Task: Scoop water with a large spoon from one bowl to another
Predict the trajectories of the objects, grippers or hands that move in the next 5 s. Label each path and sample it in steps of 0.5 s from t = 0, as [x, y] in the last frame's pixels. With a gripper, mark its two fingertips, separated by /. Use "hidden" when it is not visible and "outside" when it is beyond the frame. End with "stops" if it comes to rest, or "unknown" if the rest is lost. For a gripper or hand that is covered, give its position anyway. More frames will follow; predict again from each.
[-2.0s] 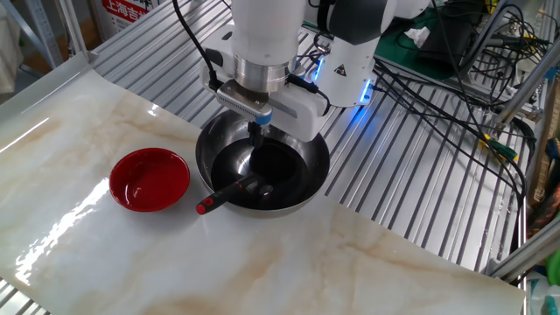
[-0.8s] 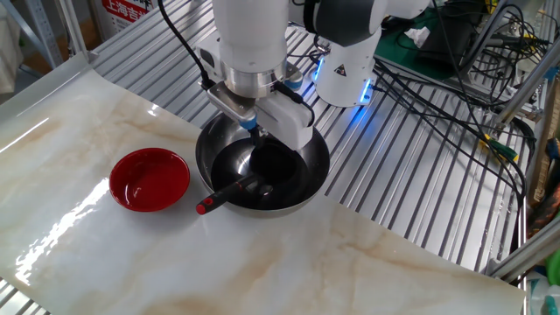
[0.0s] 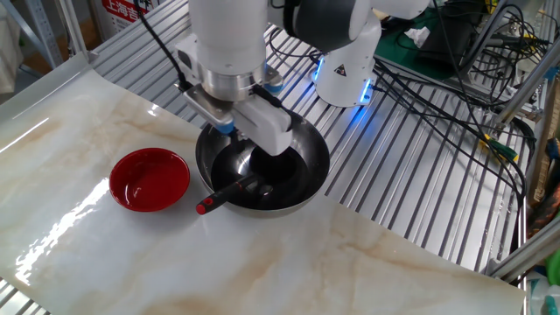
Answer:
gripper: [243, 148]/[243, 148] [234, 149]/[234, 149] [234, 149]/[234, 149] [234, 149]/[234, 149] [231, 153]/[231, 153] [227, 160]/[227, 160] [225, 173]/[225, 173] [228, 175]/[228, 175] stops

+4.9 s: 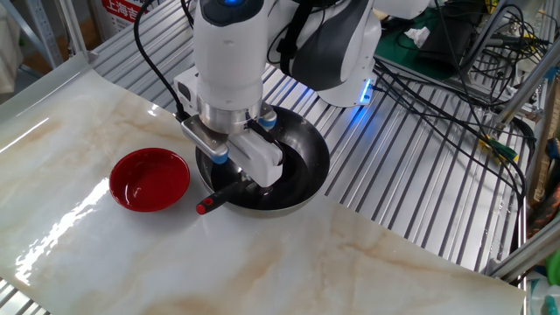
gripper: [228, 177]/[228, 177] [228, 177]/[228, 177] [213, 167]/[244, 196] [211, 172]/[242, 200] [209, 179]/[240, 206] [211, 182]/[242, 208] [216, 180]/[246, 205] [221, 176]/[251, 201] [222, 178]/[252, 202] stops

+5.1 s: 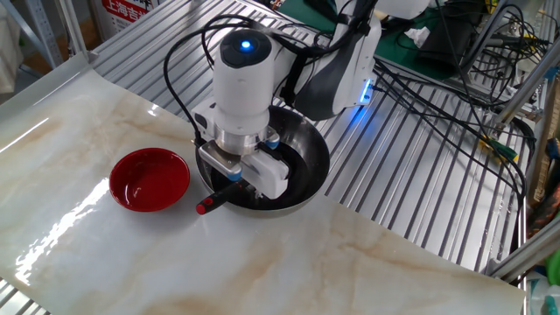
black ladle with red-tipped handle: [250, 176] [250, 176] [250, 176] [250, 177] [250, 178] [250, 177] [250, 177] [250, 176] [249, 172] [247, 165] [246, 161]
gripper: [222, 182]/[253, 205] [222, 182]/[252, 205] [222, 182]/[252, 205] [222, 182]/[252, 205] [222, 182]/[252, 205] [222, 182]/[252, 205] [222, 182]/[252, 205] [234, 190]/[240, 195] [233, 178]/[239, 183] [230, 170]/[237, 175] [230, 171]/[237, 177]

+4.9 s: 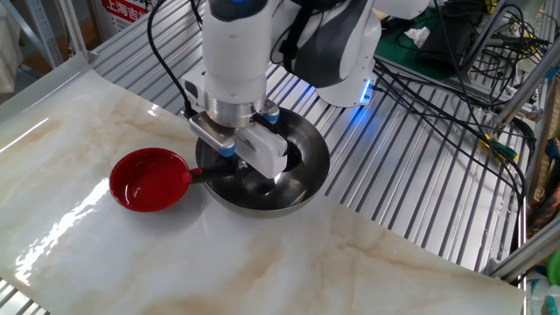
black ladle with red-tipped handle: [246, 161] [246, 161] [244, 161] [239, 160] [228, 157] [225, 156] [215, 153] [200, 149] [190, 147] [180, 145] [170, 144]
gripper: [230, 171]/[237, 176] [230, 171]/[237, 177] [227, 170]/[234, 176] [225, 171]/[232, 176] [215, 168]/[221, 173] [214, 168]/[221, 173] [200, 160]/[207, 166] [184, 155]/[191, 162] [176, 155]/[183, 161] [162, 153]/[169, 159] [155, 153]/[163, 159]

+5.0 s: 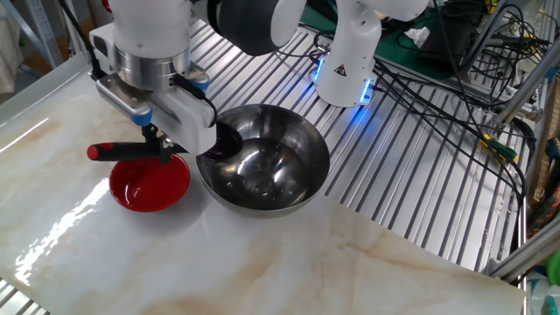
black ladle with red-tipped handle: [170, 144] [158, 144] [159, 144] [159, 145] [160, 145] [157, 149] [152, 149] [146, 150] [129, 152] [110, 156] [94, 158]
gripper: [155, 153]/[163, 159] [144, 153]/[152, 159] [145, 154]/[153, 160] [145, 154]/[153, 160] [145, 154]/[153, 161] [145, 154]/[151, 161] [143, 155]/[149, 162] [136, 156]/[143, 163] [97, 166]/[104, 173] [79, 167]/[86, 174] [76, 169]/[83, 176]

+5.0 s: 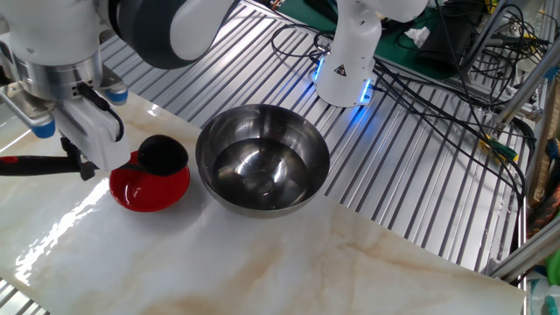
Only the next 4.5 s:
black ladle with red-tipped handle: [94, 158] [91, 161] [85, 161] [85, 166] [87, 168] [87, 169] [86, 171] [85, 171] [82, 170] [80, 170]
gripper: [78, 169]/[85, 176] [76, 170]/[83, 177] [67, 172]/[75, 178] [65, 175]/[73, 182] [71, 178]/[79, 184] [73, 178]/[81, 184] [73, 180]/[80, 186] [72, 181]/[80, 188] [69, 181]/[77, 187] [67, 179]/[75, 186]

